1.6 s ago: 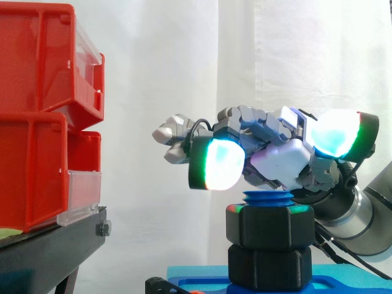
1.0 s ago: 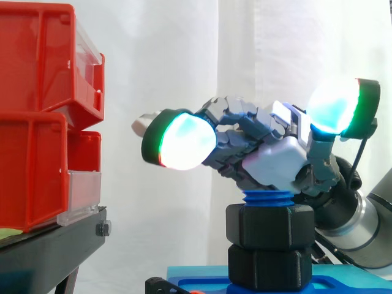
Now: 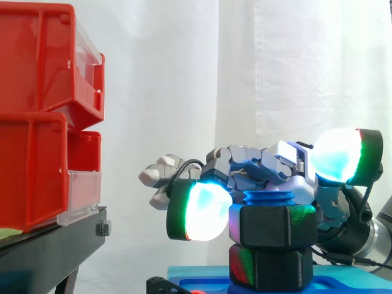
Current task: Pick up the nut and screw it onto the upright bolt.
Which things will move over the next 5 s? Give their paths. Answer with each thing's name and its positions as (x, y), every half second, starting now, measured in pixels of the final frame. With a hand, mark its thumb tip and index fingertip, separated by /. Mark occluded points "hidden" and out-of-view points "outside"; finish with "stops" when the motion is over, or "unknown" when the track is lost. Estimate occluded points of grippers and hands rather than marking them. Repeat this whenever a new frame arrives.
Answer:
robot hand with glowing fingertips: (335, 151)/(210, 215) (336, 154)/(225, 212) (335, 153)/(226, 203) (333, 150)/(209, 191) (332, 154)/(195, 194) (335, 161)/(203, 207) (336, 166)/(212, 215) (336, 165)/(222, 210) (335, 164)/(220, 204) (334, 156)/(205, 186) (329, 142)/(193, 199)

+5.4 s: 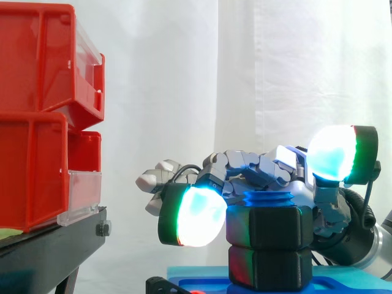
robot hand with glowing fingertips: (330, 148)/(203, 220) (335, 151)/(208, 220) (339, 154)/(211, 219) (343, 156)/(210, 216) (343, 159)/(219, 216) (344, 163)/(229, 219) (342, 155)/(223, 202) (336, 134)/(206, 184) (340, 146)/(204, 203) (342, 152)/(212, 210) (343, 152)/(219, 208)

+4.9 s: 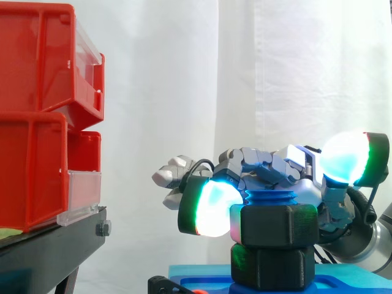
robot hand with glowing fingertips: (343, 154)/(220, 211) (342, 145)/(217, 196) (342, 142)/(215, 189) (343, 145)/(214, 195) (345, 149)/(213, 201) (345, 151)/(216, 205) (345, 151)/(225, 207) (347, 154)/(233, 209) (347, 156)/(226, 205) (349, 154)/(216, 202) (349, 154)/(217, 202)

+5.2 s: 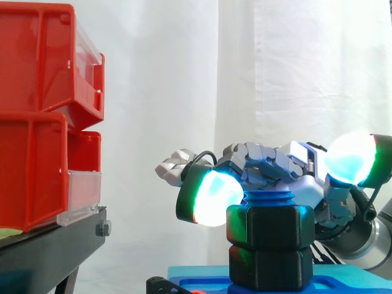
robot hand with glowing fingertips: (349, 155)/(219, 202) (347, 164)/(227, 208) (347, 163)/(231, 209) (347, 162)/(234, 209) (344, 164)/(240, 212) (343, 163)/(237, 210) (344, 161)/(225, 203) (344, 166)/(225, 199) (344, 177)/(225, 199) (342, 187)/(245, 214) (341, 146)/(240, 179)

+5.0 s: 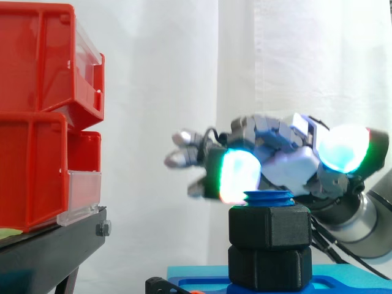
robot hand with glowing fingertips: (341, 146)/(240, 179) (339, 125)/(212, 140) (320, 157)/(194, 184) (327, 180)/(210, 219) (332, 175)/(225, 219) (333, 172)/(236, 215) (339, 125)/(232, 150) (345, 61)/(235, 84) (358, 10)/(266, 57) (366, 31)/(296, 96) (348, 78)/(299, 152)

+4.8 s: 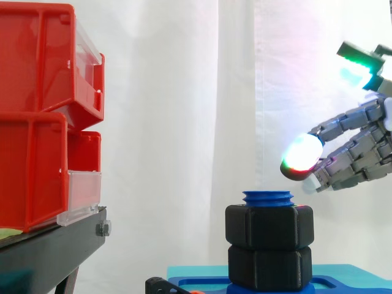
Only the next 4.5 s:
robot hand with glowing fingertips: (352, 75)/(302, 154) (342, 81)/(293, 148) (340, 73)/(289, 139) (346, 79)/(293, 145) (356, 90)/(300, 155) (360, 99)/(305, 164) stops

